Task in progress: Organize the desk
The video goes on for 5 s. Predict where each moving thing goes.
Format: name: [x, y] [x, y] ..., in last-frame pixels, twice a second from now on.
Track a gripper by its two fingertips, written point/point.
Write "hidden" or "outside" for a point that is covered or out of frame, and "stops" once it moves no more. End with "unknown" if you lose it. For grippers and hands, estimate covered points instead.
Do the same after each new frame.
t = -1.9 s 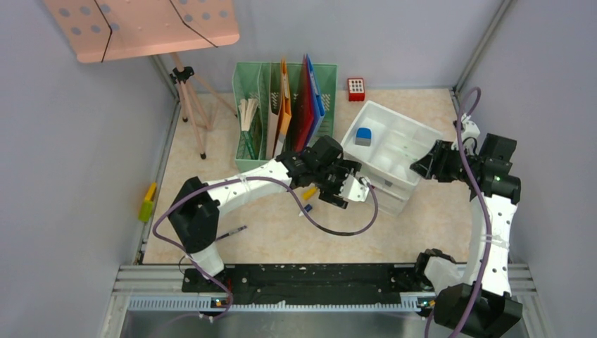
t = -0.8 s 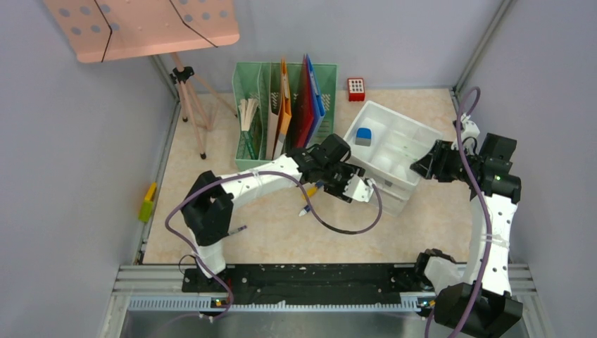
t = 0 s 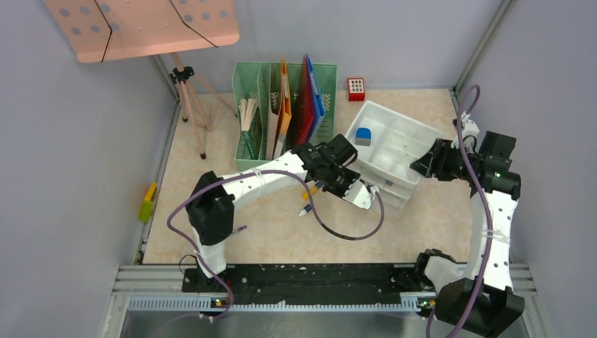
small yellow marker: [310, 193] [310, 193] [310, 193] hidden [310, 193] [311, 193] hidden [314, 174] hidden hidden [364, 197]
robot's left gripper: [349, 191]/[346, 195] [347, 197]/[341, 206] [347, 172]/[344, 197] [294, 178]/[302, 199] [297, 181]/[308, 195] [300, 183]/[310, 194] [303, 190]/[310, 198] [298, 187]/[301, 191] [338, 174]/[339, 180] [359, 181]/[359, 194] [346, 168]/[350, 189]
robot's right gripper: [412, 165]/[424, 166] [415, 162]/[427, 163] [420, 156]/[432, 157] [424, 142]/[441, 143] [426, 136]/[444, 137] [425, 139]/[443, 140] [425, 140]/[442, 141] [424, 141]/[442, 142] stops

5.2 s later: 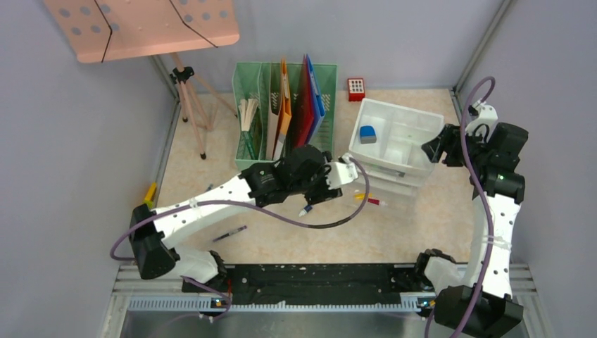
small blue and white bottle: [305, 210] hidden hidden hidden hidden hidden hidden [356, 181] stops
robot's left gripper: [320, 171]/[327, 193] [294, 200]/[302, 218] [303, 206]/[308, 215] [295, 192]/[297, 196] [341, 164]/[343, 170] [358, 182]/[360, 196] [333, 172]/[337, 191] [300, 183]/[304, 201] [314, 186]/[315, 201] [321, 178]/[322, 194] [323, 179]/[324, 194]

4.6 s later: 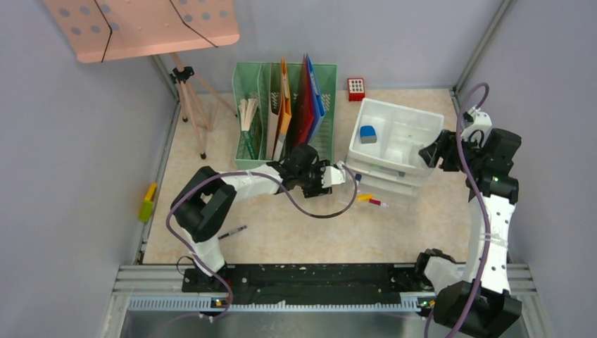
robot's left gripper: [322, 177]/[323, 193] [322, 180]/[323, 194] [321, 187]/[321, 192] [307, 174]/[309, 180] [353, 179]/[353, 185] [370, 184]/[370, 197] [354, 167]/[356, 188] [314, 145]/[321, 168] [278, 134]/[290, 154] [279, 134]/[291, 153] [279, 145]/[292, 166]
robot's right gripper: [421, 151]/[439, 152] [422, 151]/[439, 152] [422, 151]/[439, 152] [421, 151]/[439, 152] [421, 151]/[439, 151] [424, 144]/[444, 143] [416, 164]/[433, 152] [378, 224]/[379, 204] [371, 239]/[370, 221] [372, 213]/[377, 198] [376, 198]/[383, 184]

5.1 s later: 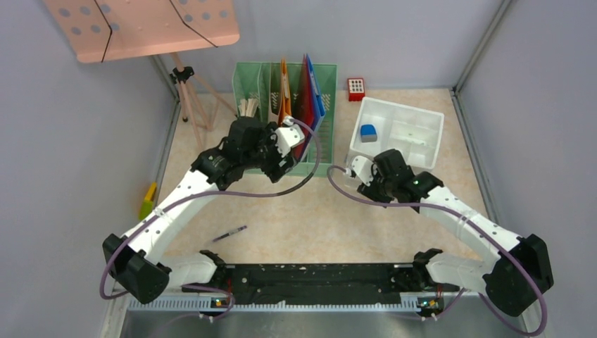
clear bottom drawer: hidden hidden hidden [387, 178] [387, 178] [386, 179] [383, 181] [377, 184] stops
robot's left gripper: [279, 148]/[292, 169] [305, 178]/[312, 199] [344, 201]/[355, 212] [357, 202]/[369, 204] [358, 201]/[368, 199] [358, 196]/[367, 193] [361, 191]/[370, 186] [368, 192]/[375, 188] [366, 193]/[373, 189] stops
robot's right gripper: [376, 195]/[383, 182] [374, 188]/[382, 174] [392, 159]/[408, 145] [439, 122]/[458, 120] [435, 127]/[447, 127] [433, 134]/[441, 134] [423, 139]/[433, 139] [414, 146]/[425, 146] stops

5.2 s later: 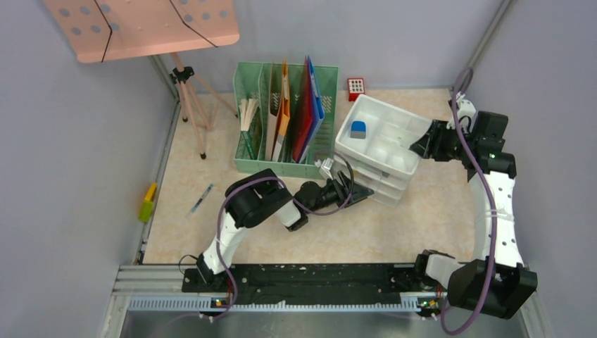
robot's left gripper: [367, 197]/[373, 192] [366, 205]/[373, 201] [366, 203]/[373, 199] [361, 189]/[368, 184] [358, 193]/[366, 189] [359, 197]/[369, 195] [356, 201]/[369, 203] [365, 212]/[375, 209] [367, 202]/[375, 195] [365, 191]/[371, 184] [370, 188]/[374, 182]

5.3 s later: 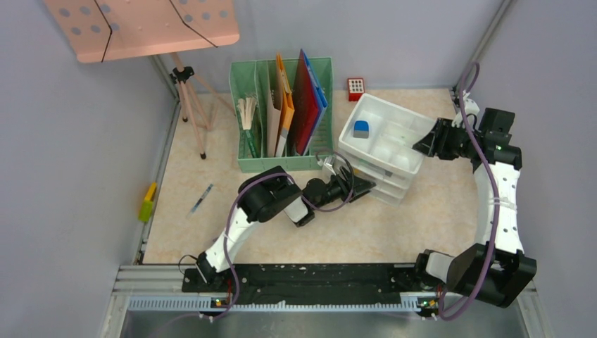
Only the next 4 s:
white plastic drawer unit: [386, 148] [385, 148] [385, 148] [385, 147] [391, 147] [401, 150] [405, 150] [406, 148] [408, 146]
clear bottom drawer: [377, 186] [376, 188] [376, 190] [375, 192] [380, 191] [392, 193] stops
blue and grey eraser block: [360, 130] [360, 130] [360, 130] [359, 130] [363, 132] [375, 142] [378, 141] [379, 138] [380, 134]
robot's left gripper: [370, 189]/[375, 183] [369, 195]/[374, 190] [363, 205]/[370, 202] [370, 210]/[378, 211] [348, 177]/[361, 190] [346, 181]/[356, 201] [347, 187]/[355, 210] [360, 169]/[366, 195] [360, 176]/[363, 201]
robot's right gripper: [414, 147]/[424, 148] [414, 147]/[424, 148] [414, 146]/[424, 147] [414, 144]/[424, 145] [421, 138]/[428, 138] [436, 135]/[440, 135] [440, 134]/[443, 135] stops

